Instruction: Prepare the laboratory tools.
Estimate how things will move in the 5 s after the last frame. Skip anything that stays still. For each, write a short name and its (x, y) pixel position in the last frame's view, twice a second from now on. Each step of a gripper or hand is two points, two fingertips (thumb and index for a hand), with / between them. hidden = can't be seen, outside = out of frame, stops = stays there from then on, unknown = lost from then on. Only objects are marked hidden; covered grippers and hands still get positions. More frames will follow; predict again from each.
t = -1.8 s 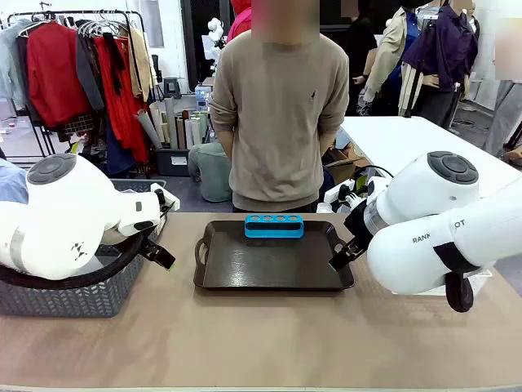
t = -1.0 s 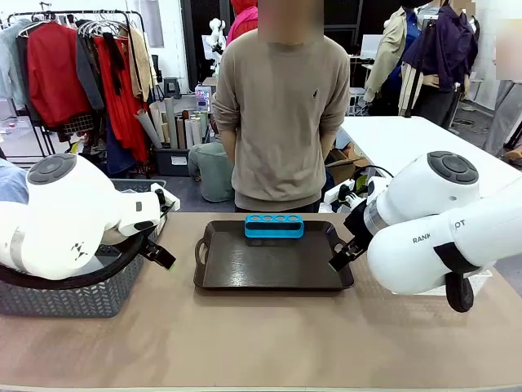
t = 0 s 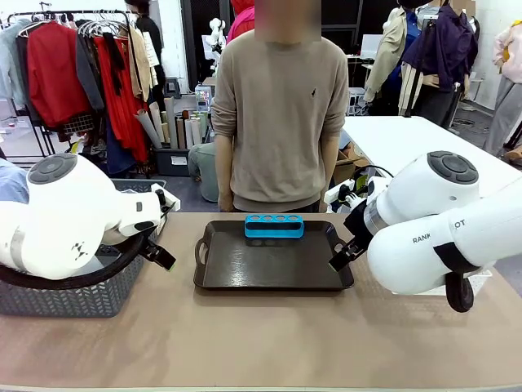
hand on the right: (320, 212)/(323, 220) (322, 213)/(325, 221) (323, 214)/(326, 222) (320, 214)/(323, 222) (316, 215)/(319, 223) (315, 215)/(318, 223) (316, 215)/(320, 223) (319, 216)/(324, 224) (322, 216)/(328, 224) (321, 216)/(326, 225) (329, 214)/(335, 222)
robot's left gripper: (170, 269)/(144, 252) (184, 273)/(159, 256) (205, 247)/(182, 234) (199, 223)/(179, 208) (198, 220)/(179, 203) (200, 209)/(181, 195) (193, 166)/(177, 152) (170, 144)/(157, 131) (150, 132)/(139, 118) (132, 135)/(123, 121) (132, 136)/(125, 121)
robot's right gripper: (351, 242)/(325, 260) (334, 248)/(308, 264) (325, 233)/(301, 245) (340, 199)/(318, 212) (342, 196)/(321, 209) (347, 179)/(328, 193) (368, 141)/(355, 152) (386, 127)/(377, 138) (412, 117)/(407, 130) (413, 106)/(412, 120) (408, 108)/(407, 122)

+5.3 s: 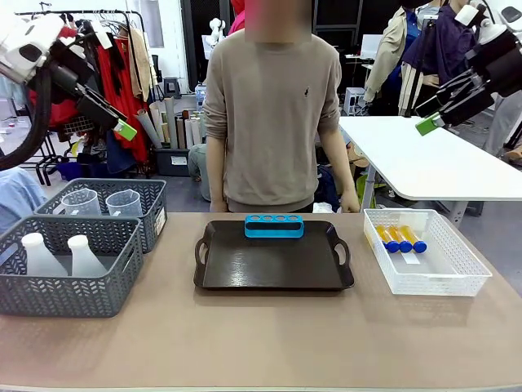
yellow test tube with blue cap: (413, 239) (413, 239) (413, 239) (419, 233) (360, 153) (301, 73) (266, 25) hidden hidden (281, 61) (287, 137)
hand on the right: (343, 212)/(352, 219) (378, 185)/(384, 189) (411, 234)/(427, 243) (418, 236)/(431, 243) (361, 151)/(371, 150) (303, 65)/(310, 58) (268, 14)/(274, 2) outside outside (282, 46)/(288, 39) (289, 121)/(294, 123)
robot's left gripper: (133, 136)/(125, 122) (132, 136)/(125, 122) (132, 136)/(125, 122) (122, 143)/(110, 129) (112, 151)/(91, 135) (115, 152)/(93, 138) (106, 172)/(78, 161) (111, 200)/(81, 192) (118, 204)/(88, 200) (118, 208)/(88, 203) (127, 215)/(98, 210)

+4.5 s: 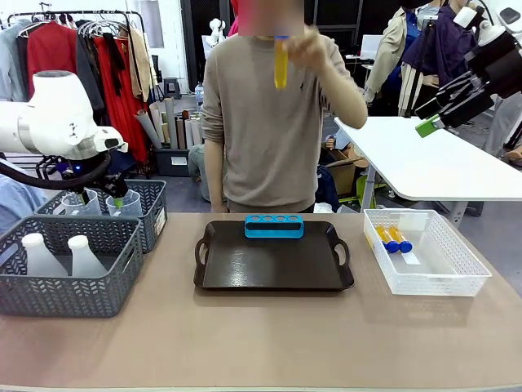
yellow test tube with blue cap: (281, 61) (287, 137) (294, 212) (292, 217) stops
yellow test tube with blue cap: (400, 239) (400, 239) (400, 239) (400, 239) (400, 239) (400, 239) (400, 239) (401, 239) (353, 162) (304, 85) (275, 38)
clear plastic measuring cup: (124, 209) (124, 209) (124, 209) (124, 209) (124, 208) (124, 205) (122, 178) (130, 141) (127, 123) (124, 105) (127, 89)
hand on the left: (226, 218)/(221, 226) (225, 218)/(220, 226) (224, 217)/(219, 225) (220, 216)/(215, 225) (214, 216)/(210, 225) (214, 216)/(210, 225) (219, 216)/(214, 225) (229, 215)/(224, 223) stops
hand on the right: (282, 46)/(288, 39) (289, 121)/(294, 123) (295, 197)/(299, 207) (300, 203)/(306, 213) (314, 206)/(328, 212) (308, 213)/(316, 220) (359, 188)/(367, 192) (398, 238)/(410, 248) (353, 157)/(362, 159) (307, 75)/(314, 70) (280, 26)/(285, 16)
robot's left gripper: (118, 208)/(88, 203) (127, 215)/(98, 210) (130, 217)/(101, 213) (127, 221)/(104, 217) (120, 220)/(112, 218) (118, 214)/(113, 213) (113, 184)/(108, 183) (114, 145)/(110, 144) (102, 106)/(100, 105) (95, 94)/(93, 93) (100, 94)/(97, 92)

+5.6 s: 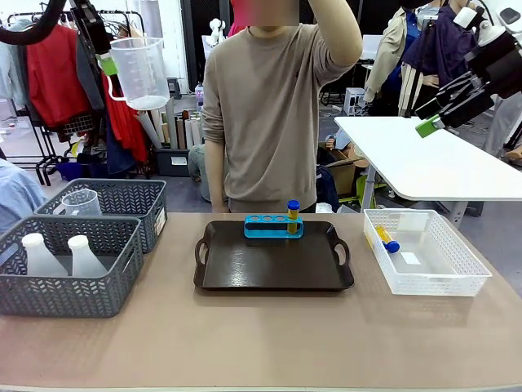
yellow test tube with blue cap: hidden hidden (269, 52) (274, 127) (279, 202) (280, 208) (280, 215) stops
clear plastic measuring cup: (139, 73) (148, 86) (158, 97) (150, 96) (143, 95) (181, 119) (220, 144) (245, 166) (263, 186) (280, 207) (292, 225)
hand on the left: (227, 218)/(222, 226) (226, 219)/(221, 227) (226, 218)/(221, 226) (227, 217)/(222, 226) (228, 216)/(223, 225) (221, 216)/(217, 225) (215, 216)/(210, 225) (217, 215)/(212, 224) (223, 215)/(218, 223) (229, 214)/(224, 222) (232, 214)/(227, 222)
hand on the right: outside outside (273, 44)/(279, 45) (274, 116)/(282, 120) (276, 189)/(285, 194) (290, 194)/(302, 200) (304, 200)/(319, 207) (326, 209)/(342, 216) (354, 221)/(369, 227) (383, 232)/(396, 239) (390, 235)/(403, 242)
robot's left gripper: (112, 73)/(111, 71) (124, 87)/(123, 85) (151, 110)/(151, 109) (125, 98)/(124, 96) (116, 95)/(115, 93) (120, 97)/(119, 96) (189, 138)/(189, 137) (241, 189)/(240, 186) (262, 211)/(262, 208) (263, 212)/(263, 208) (275, 228)/(275, 225)

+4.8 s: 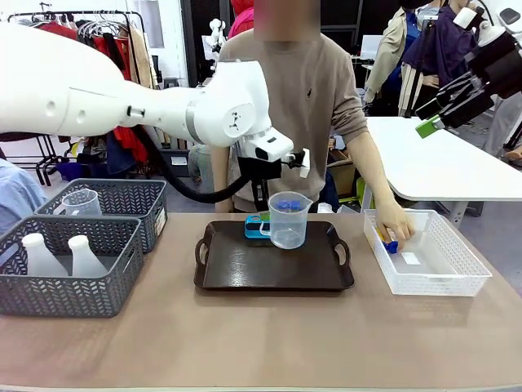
yellow test tube with blue cap: (387, 239) (396, 229) (338, 127) (292, 72) (278, 45) hidden hidden hidden (274, 40) (270, 130) (268, 197)
clear plastic measuring cup: (287, 220) (300, 234) (302, 243) stops
hand on the right: (387, 241)/(400, 249) (393, 226)/(409, 232) (336, 111)/(352, 115) (296, 52)/(300, 58) (283, 31)/(288, 23) outside outside outside outside (271, 148)/(277, 158) (264, 181)/(274, 188)
robot's left gripper: (267, 220)/(267, 217) (282, 235)/(282, 231) (283, 243)/(283, 239) (284, 245)/(284, 237) (284, 245)/(284, 227) (283, 239)/(283, 218) (269, 215)/(266, 194) (231, 175)/(221, 152) (187, 150)/(167, 127) (143, 150)/(111, 132) (109, 173)/(71, 161)

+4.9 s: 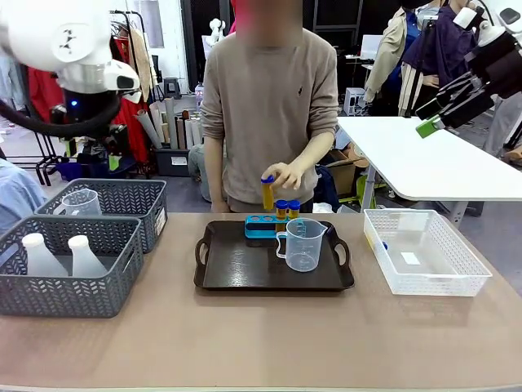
yellow test tube with blue cap: (268, 193) (268, 213) stops
yellow test tube with blue cap: (376, 241) (376, 241) (376, 241) (376, 241) (377, 241) (379, 240) (380, 240) (381, 218) (332, 150) (284, 72) hidden
white plastic conical flask: (88, 265) (88, 265) (88, 265) (88, 265) (88, 265) (88, 265) (88, 265) (88, 265) (88, 264) (86, 262) (86, 215)
hand on the left: (227, 216)/(222, 224) (223, 215)/(218, 223) (215, 215)/(210, 223) (214, 216)/(209, 224) (218, 216)/(213, 224) (224, 215)/(219, 223) (231, 214)/(226, 222) stops
hand on the right: (263, 176)/(273, 185) (266, 198)/(276, 204) (276, 179)/(290, 180) (297, 184)/(308, 187) (320, 197)/(331, 202) (346, 215)/(356, 221) (371, 232)/(381, 241) (379, 215)/(390, 219) (332, 137)/(341, 143) (286, 59)/(293, 54) outside
robot's left gripper: (113, 167)/(75, 153) (101, 208)/(63, 200) (103, 218)/(66, 210) (100, 220)/(63, 212) (84, 232)/(45, 227) (88, 250)/(49, 247) (95, 256)/(57, 254) (100, 256)/(66, 255) (93, 252)/(76, 252) (89, 250)/(72, 249) (89, 203)/(71, 202)

